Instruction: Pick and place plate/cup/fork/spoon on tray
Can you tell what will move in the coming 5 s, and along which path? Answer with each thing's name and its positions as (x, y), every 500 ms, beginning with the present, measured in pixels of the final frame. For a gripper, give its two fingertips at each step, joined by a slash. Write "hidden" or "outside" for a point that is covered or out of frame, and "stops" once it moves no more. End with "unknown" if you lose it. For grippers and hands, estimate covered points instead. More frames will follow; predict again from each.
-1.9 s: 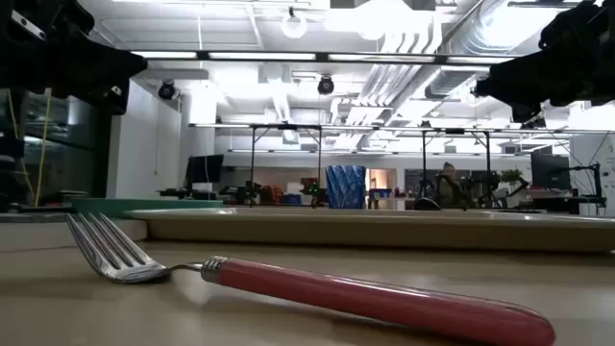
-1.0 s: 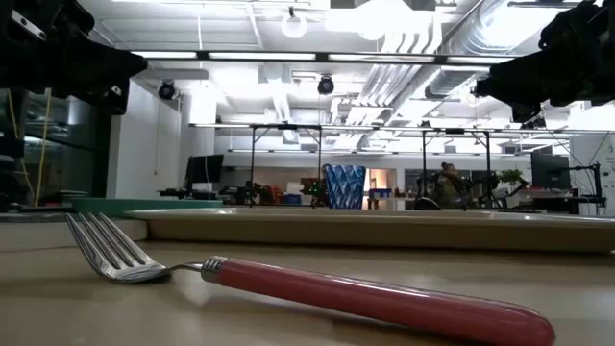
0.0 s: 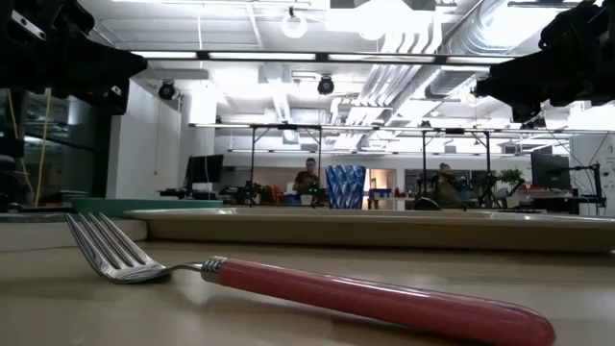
robot's right gripper: (488, 76)/(476, 90) (488, 76)/(476, 90) (488, 76)/(476, 90) (487, 63)/(476, 78) (455, 46)/(461, 59) (457, 169)/(472, 165) (484, 204)/(502, 199) (482, 216)/(499, 212) (486, 219)/(497, 216) (486, 218)/(494, 216) (523, 204)/(523, 204)

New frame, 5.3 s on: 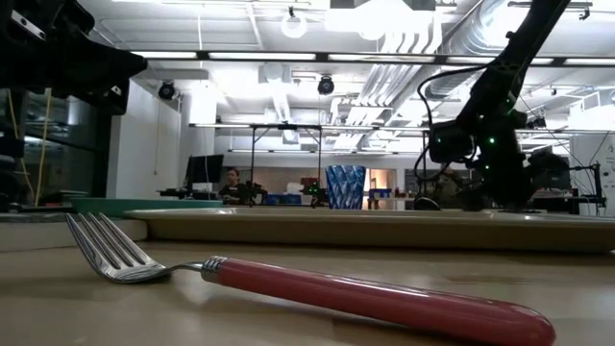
robot's right gripper: (516, 215)/(516, 215) (516, 223)/(516, 223) (484, 225)/(484, 225) (465, 206)/(465, 206) (491, 204)/(491, 204) (478, 204)/(496, 212) (469, 204)/(489, 214) (466, 213)/(486, 223) (469, 219)/(480, 224) (468, 201)/(468, 201) (425, 124)/(425, 124)

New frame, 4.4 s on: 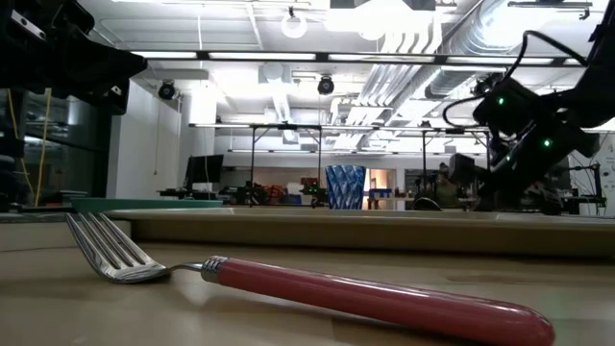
spoon with orange handle: hidden hidden (326, 128) (245, 172) (233, 200) (239, 213) (244, 213) (246, 213) stops
robot's right gripper: (473, 211)/(473, 211) (439, 144)/(439, 144) (360, 99)/(360, 99) (280, 141)/(280, 141) (249, 193)/(249, 193) (255, 210)/(255, 210) (249, 207)/(251, 210) (213, 179)/(216, 182) (193, 208)/(194, 208) (204, 222)/(204, 222) (201, 217)/(201, 217)

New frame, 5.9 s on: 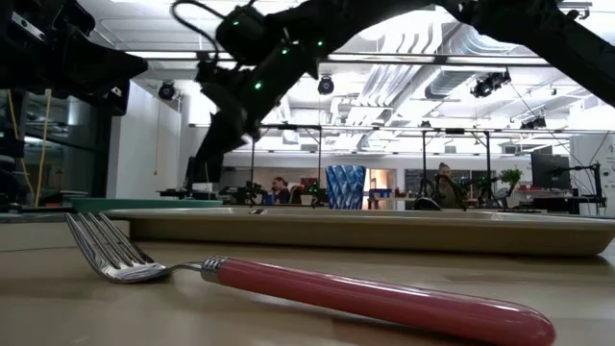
green plate: (147, 208) (147, 208) (147, 208) (147, 208) (147, 208) (147, 208) (147, 208) (147, 208) (147, 198) (193, 157) (266, 135)
robot's left gripper: (142, 63)/(142, 63) (142, 63)/(142, 63) (142, 63)/(142, 63) (142, 63)/(142, 63) (153, 43)/(153, 42) (162, 133)/(168, 128) (139, 195)/(146, 198) (133, 206)/(139, 212) (134, 216)/(136, 218) (184, 149)/(184, 150) (262, 132)/(262, 132)
robot's right gripper: (201, 161)/(201, 161) (238, 151)/(238, 151) (328, 66)/(328, 66) (407, 8)/(407, 8) (409, 17)/(409, 17) (409, 18)/(409, 18) (409, 24)/(409, 24) (409, 26)/(409, 26) stops

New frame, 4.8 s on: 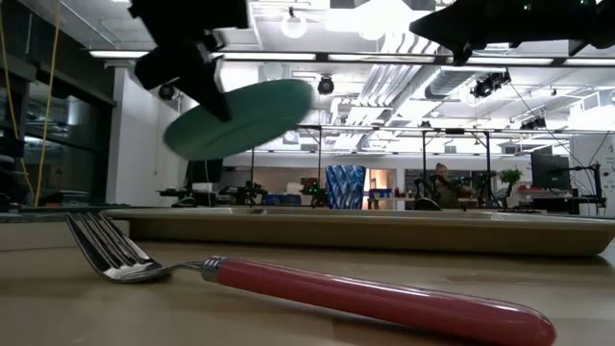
green plate: (238, 119) (307, 159) (362, 191) (365, 194) (375, 199) (384, 204) stops
robot's left gripper: (227, 120)/(227, 120) (321, 162)/(321, 162) (319, 203)/(319, 203) (320, 205)/(319, 206) (356, 195)/(354, 197) (351, 199)/(349, 201) (323, 147)/(309, 158) (228, 81)/(187, 64) (255, 179)/(181, 176) (271, 219)/(220, 228) (264, 298)/(210, 325)
robot's right gripper: (407, 28)/(407, 28) (407, 29)/(407, 29) (407, 31)/(407, 31) (407, 32)/(407, 32) (407, 32)/(407, 32) (407, 34)/(407, 34) (407, 34)/(407, 34) (407, 35)/(407, 35) (407, 39)/(407, 39) (408, 44)/(408, 44) (408, 48)/(408, 48)

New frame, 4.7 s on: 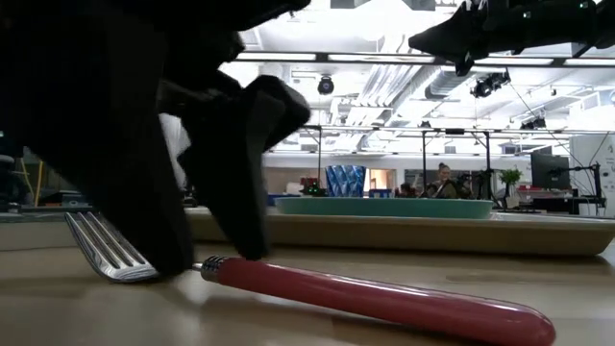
fork with red handle: (310, 284) (310, 284) (205, 169) (208, 147) (228, 168) (253, 200) (264, 213) stops
robot's left gripper: (266, 247)/(206, 260) (253, 288)/(219, 303) (172, 170)/(171, 170) (190, 112)/(190, 112) (233, 145)/(233, 145) (246, 211)/(246, 211) (262, 212)/(262, 212) (261, 204)/(261, 204) (290, 135)/(290, 135) (276, 189)/(276, 189) (261, 209)/(261, 209)

